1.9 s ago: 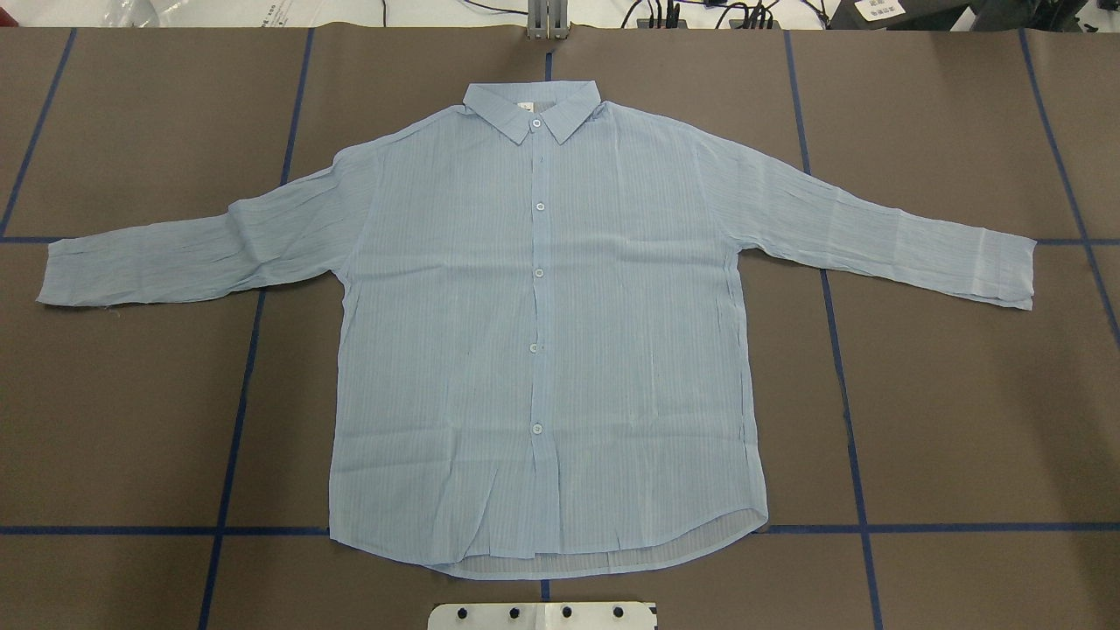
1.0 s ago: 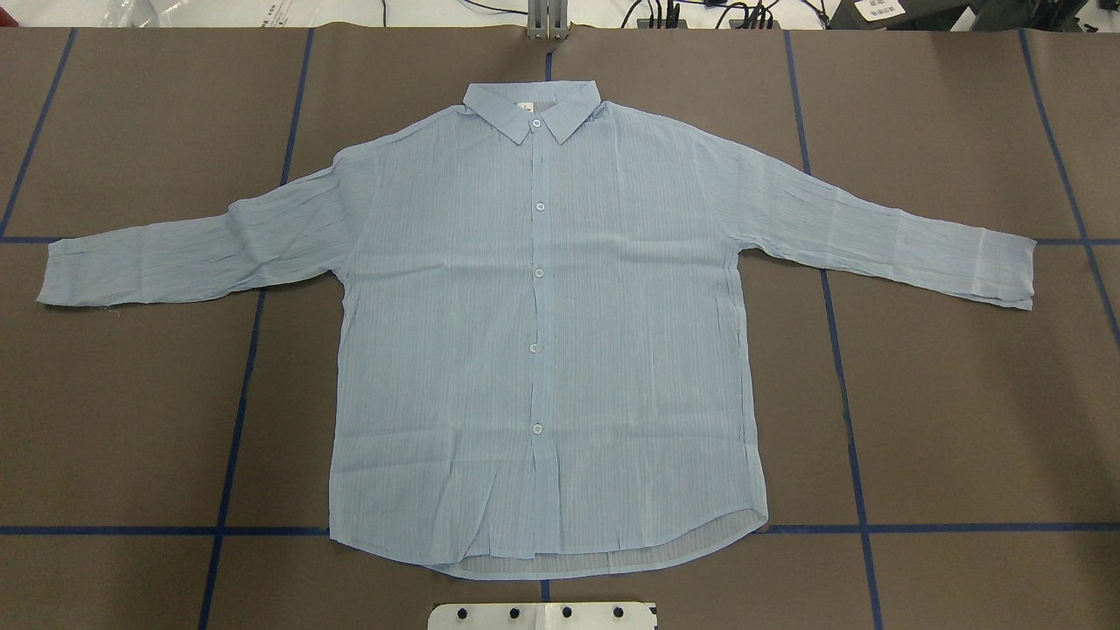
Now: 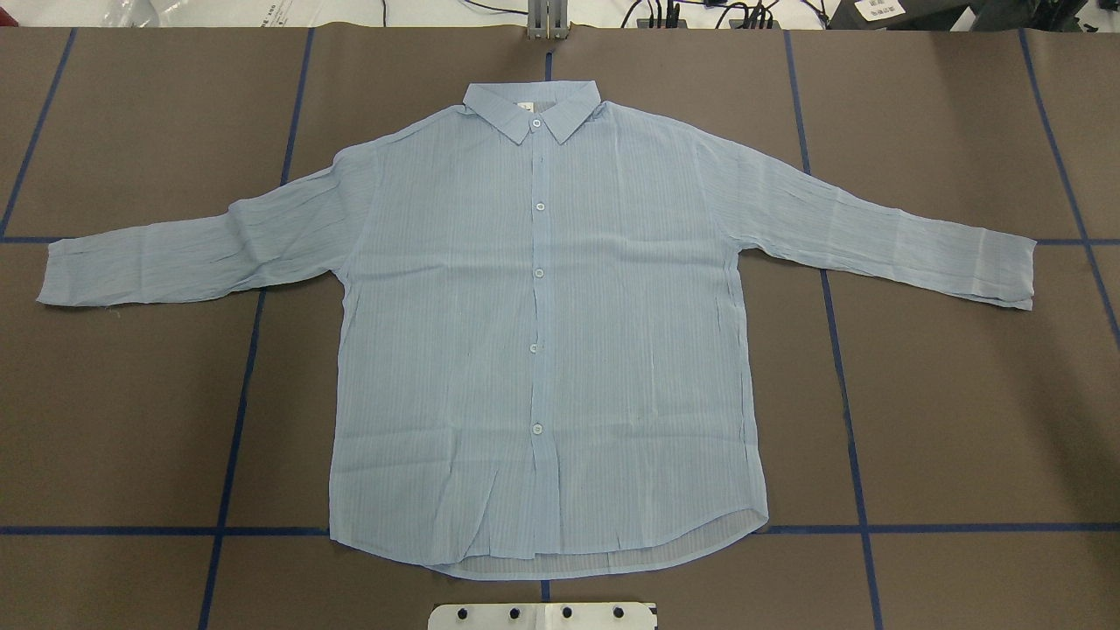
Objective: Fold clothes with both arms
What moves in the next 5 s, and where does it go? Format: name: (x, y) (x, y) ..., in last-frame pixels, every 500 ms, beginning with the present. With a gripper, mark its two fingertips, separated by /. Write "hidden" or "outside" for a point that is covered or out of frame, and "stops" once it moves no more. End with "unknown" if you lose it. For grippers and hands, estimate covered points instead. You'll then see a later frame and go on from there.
light blue button-up shirt: (541, 320) (541, 320) (541, 320) (541, 320) (541, 320) (541, 320) (541, 320) (539, 319) (528, 319) (516, 319) (509, 320)
robot's right gripper: outside (1047, 190)/(1103, 188) (1000, 204)/(1051, 204) (1005, 224)/(1047, 223) (1003, 235)/(1039, 233) (1013, 243)/(1040, 242) (1023, 240)/(1023, 240) (999, 203)/(999, 203) (911, 130)/(911, 130) (745, 99)/(745, 99) (602, 78)/(602, 78)

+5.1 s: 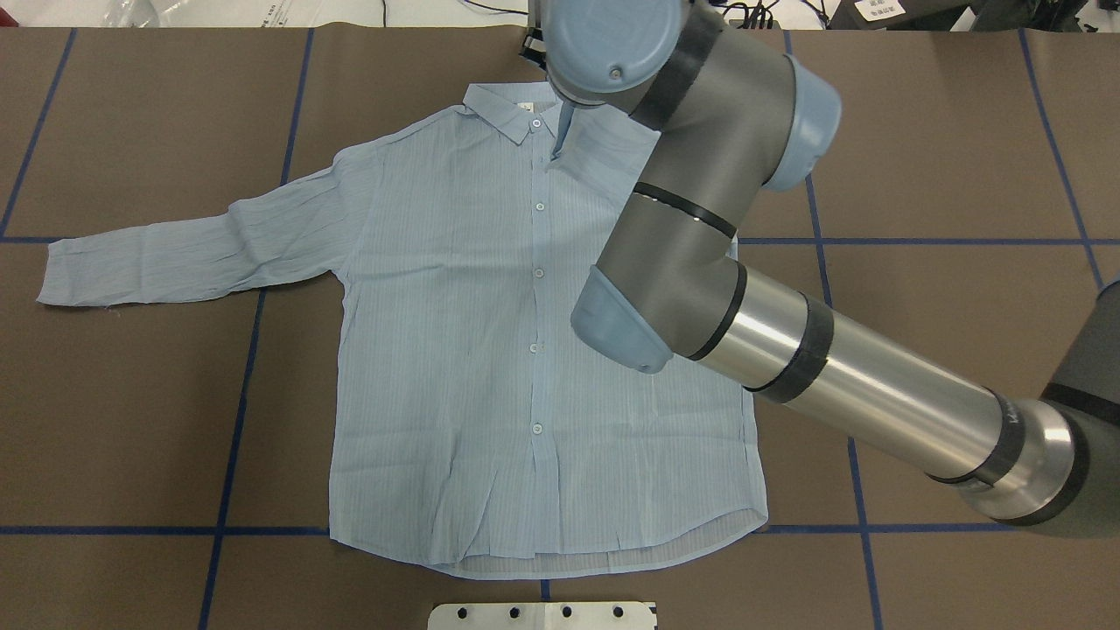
robot's left gripper: outside outside outside outside outside outside/(28, 256) (21, 265)/(65, 276) (36, 278)/(75, 288) (36, 286)/(75, 296) (38, 291)/(73, 300) (57, 293)/(64, 295)
robot's right gripper: (576, 83)/(576, 83) (485, 116)/(486, 117) (427, 113)/(474, 129) (497, 76)/(568, 98) (712, 82)/(787, 86) (902, 120)/(975, 111) (949, 131)/(1019, 122) stops

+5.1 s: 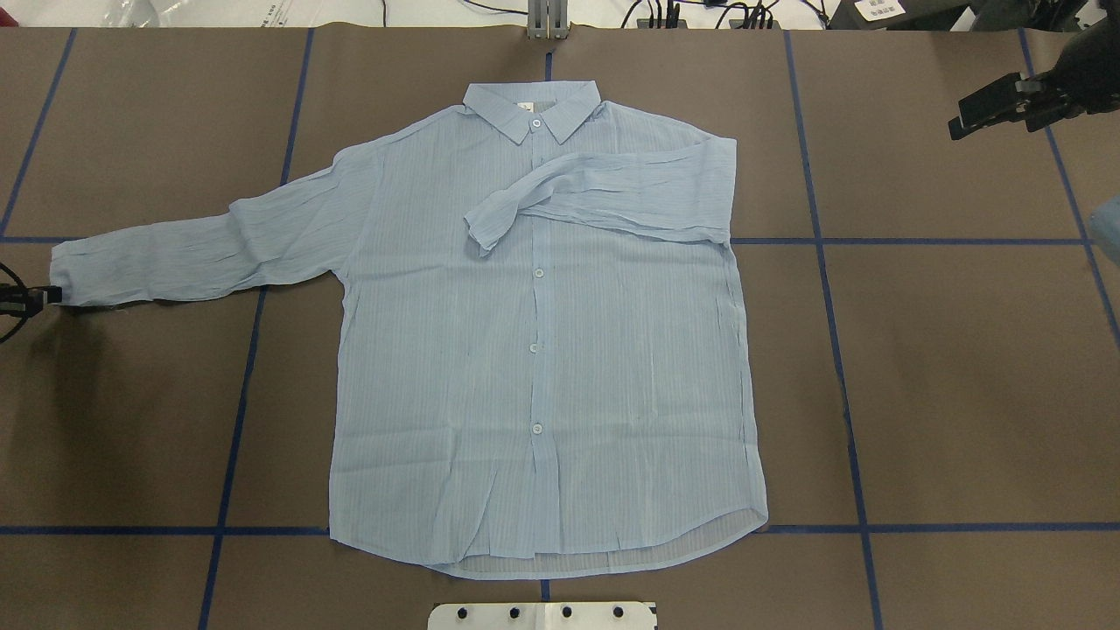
light blue button-up shirt: (504, 326) (509, 326) (519, 326) (537, 329) (545, 333) stops
robot's left gripper: (61, 294)/(62, 294) (91, 282)/(91, 282) (191, 191)/(191, 191) (392, 124)/(392, 124) (534, 131)/(534, 131) (615, 191)/(616, 191) (647, 227)/(687, 225) (584, 249)/(650, 256) (456, 299)/(521, 315) (349, 385)/(415, 396) (310, 458)/(377, 461)
robot's right gripper: (953, 132)/(1024, 124) (952, 132)/(1023, 124) (951, 132)/(1022, 125) (948, 128)/(1019, 120) (947, 126)/(1017, 118) (946, 127)/(1017, 119) (945, 126)/(1015, 120) (872, 164)/(945, 167) (767, 319)/(841, 330) (748, 424)/(824, 434) (746, 433)/(821, 443)

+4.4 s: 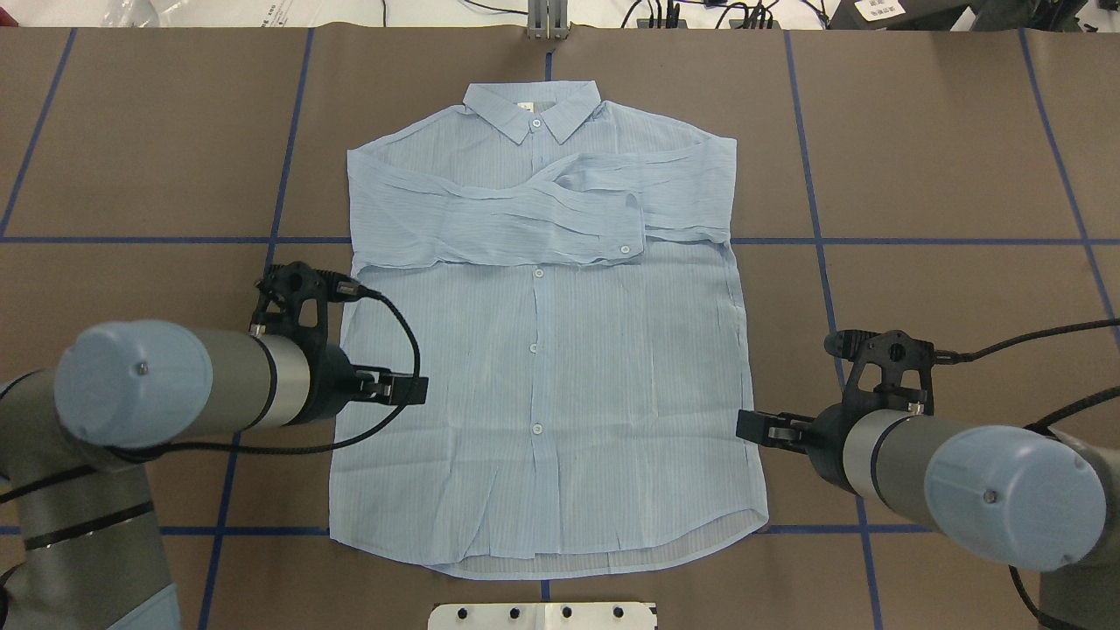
robot's left gripper: (360, 368)/(427, 381) (313, 451)/(381, 455) (313, 489)/(362, 490) (316, 511)/(354, 513) (324, 524)/(351, 525) (337, 530)/(341, 530) (345, 530)/(346, 530) (361, 527)/(361, 527) (366, 516)/(367, 516) (366, 507)/(367, 507) (365, 505)/(365, 505)
robot's right gripper: (749, 416)/(824, 427) (746, 433)/(821, 443) (745, 434)/(821, 444) (746, 434)/(821, 444) (746, 434)/(821, 444) (746, 436)/(821, 446) (752, 442)/(825, 451) (769, 462)/(837, 470) (759, 490)/(808, 495) (761, 504)/(793, 506) (753, 507)/(777, 508)

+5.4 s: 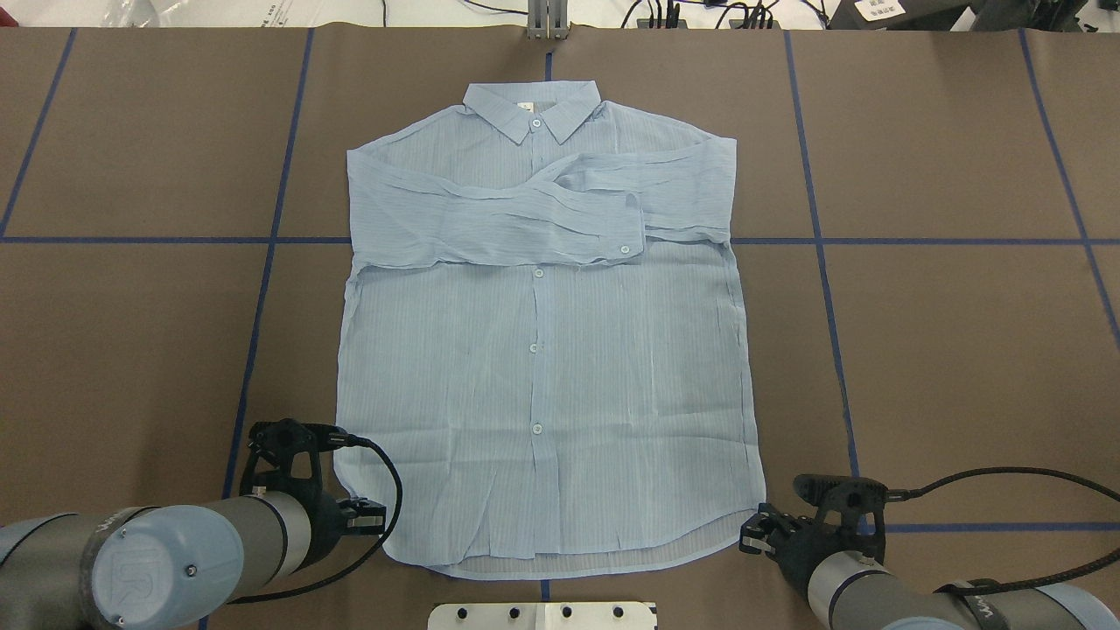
light blue button-up shirt: (546, 334) (547, 343) (553, 391) (553, 399) (548, 367) (546, 316) (548, 308) stops
robot's left gripper: (364, 504)/(364, 505) (366, 505)/(366, 505) (310, 565)/(310, 565) (305, 560)/(305, 560) (364, 382)/(364, 382) (362, 245)/(363, 245) (381, 215)/(381, 215) (366, 219)/(366, 219) (364, 215)/(364, 215) (361, 213)/(362, 213) (322, 236)/(378, 249)
robot's right gripper: (756, 509)/(768, 509) (759, 509)/(759, 509) (810, 581)/(810, 581) (837, 565)/(837, 565) (768, 412)/(768, 412) (757, 255)/(757, 255) (726, 220)/(726, 220) (731, 216)/(731, 216) (741, 208)/(741, 208) (729, 207)/(743, 210) (713, 196)/(775, 209)

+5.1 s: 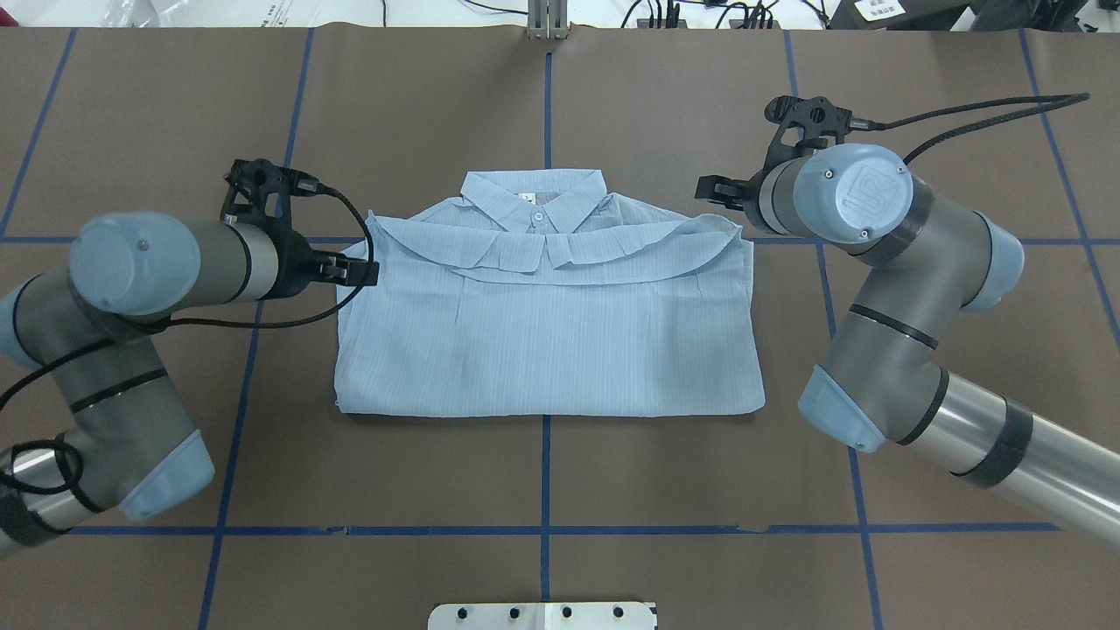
light blue button-up shirt: (548, 306) (548, 306) (548, 306) (544, 305) (519, 299) (466, 273) (427, 232) (418, 214) stops
robot's left gripper: (316, 257)/(376, 270) (332, 357)/(391, 369) (341, 382)/(386, 391) (366, 388)/(370, 389) (311, 327)/(312, 327) (284, 157)/(285, 157) (322, 40)/(323, 40) (295, 32)/(330, 42) (243, 50)/(303, 67) (234, 56)/(295, 73) (235, 58)/(296, 75)
robot's right gripper: (713, 195)/(777, 209) (712, 193)/(776, 207) (711, 191)/(776, 206) (711, 191)/(775, 205) (707, 190)/(771, 204) (687, 194)/(753, 209) (675, 199)/(741, 215) (622, 197)/(688, 225) (537, 168)/(591, 206) (510, 176)/(552, 212) (520, 211)/(550, 235)

